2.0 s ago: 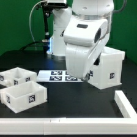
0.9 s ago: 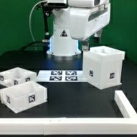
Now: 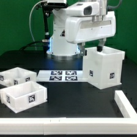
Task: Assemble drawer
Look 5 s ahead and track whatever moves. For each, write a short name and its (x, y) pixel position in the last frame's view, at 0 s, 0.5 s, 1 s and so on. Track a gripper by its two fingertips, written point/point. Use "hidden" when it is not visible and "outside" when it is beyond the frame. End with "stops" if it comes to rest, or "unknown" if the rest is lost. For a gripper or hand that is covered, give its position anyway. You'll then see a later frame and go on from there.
large white drawer housing: (103, 67) (103, 67) (95, 67) (86, 67) (88, 71) (87, 75) (80, 81) (91, 86) (95, 90) (96, 92) (96, 93)
robot gripper: (84, 55)/(99, 51) (87, 58)/(98, 54) (90, 58)/(93, 56) (88, 58)/(90, 56) (99, 62)/(98, 59) (105, 66)/(101, 63) (103, 70)/(98, 67) (118, 73)/(112, 72) (118, 75)/(111, 73) (123, 78)/(109, 74) (127, 75)/(105, 67)

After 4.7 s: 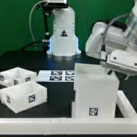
large white drawer housing: (96, 93) (97, 93) (97, 93) (97, 93) (97, 93) (97, 93) (97, 93) (97, 93) (97, 93) (98, 93) (106, 93)
robot gripper: (125, 79)/(108, 74) (129, 72)/(103, 63) (130, 69)/(100, 55) (117, 68)/(96, 48) (101, 65)/(93, 44) (89, 64)/(91, 45) (75, 63)/(89, 48) (64, 61)/(93, 57) (65, 69)/(97, 69) (69, 80)/(93, 80) (82, 80)/(90, 80)

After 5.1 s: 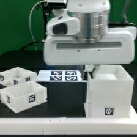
white drawer tray with knob: (24, 96) (24, 96) (24, 96) (24, 96) (24, 96) (24, 96) (24, 96) (24, 96) (23, 96) (22, 95) (45, 94)
robot gripper: (85, 80)/(92, 80) (85, 80)/(93, 80) (79, 78)/(94, 78) (41, 67)/(67, 61) (33, 65)/(62, 57) (16, 84)/(41, 75) (16, 89)/(39, 81) (20, 94)/(42, 86) (27, 94)/(41, 89) (32, 92)/(36, 90) (51, 89)/(54, 87)

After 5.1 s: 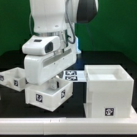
white drawer tray with knob: (49, 94) (54, 96) (58, 99) (61, 100) (64, 102) (65, 103) (72, 104) (73, 105) stops
robot gripper: (55, 89)/(57, 86) (57, 91)/(59, 88) (59, 93)/(61, 89) (61, 95)/(62, 91) (63, 97)/(64, 93) (61, 99)/(62, 95) (67, 99)/(68, 95) (68, 101)/(69, 96) (69, 101)/(70, 97) (71, 101)/(71, 97) (70, 101)/(70, 97)

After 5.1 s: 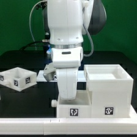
white drawer tray with knob: (74, 106) (74, 106) (67, 106) (70, 105) (72, 105) (73, 105) (73, 106) (73, 106) (72, 107) (79, 104) (84, 104)
robot gripper: (69, 101)/(69, 97) (69, 101)/(69, 97) (63, 102)/(63, 98) (66, 101)/(66, 97) (69, 101)/(69, 97) (69, 101)/(69, 97) (69, 101)/(69, 97) (68, 102)/(68, 98) (67, 102)/(67, 98) (75, 100)/(75, 96) (80, 100)/(79, 95)

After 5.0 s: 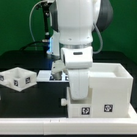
large white drawer housing: (109, 90) (100, 91) (90, 92) (87, 92) (86, 93) (88, 93) (101, 92) (109, 92) stops
white drawer tray with knob: (84, 104) (73, 106) (62, 107) (59, 108) (57, 108) (60, 108) (73, 107) (88, 107) (96, 107) stops
robot gripper: (80, 100)/(79, 95) (66, 103)/(66, 96) (51, 107)/(53, 97) (41, 105)/(45, 92) (32, 101)/(37, 85) (27, 106)/(34, 91) (47, 107)/(54, 92) (67, 107)/(71, 91) (69, 107)/(74, 91) (58, 109)/(64, 92) (68, 107)/(72, 92)

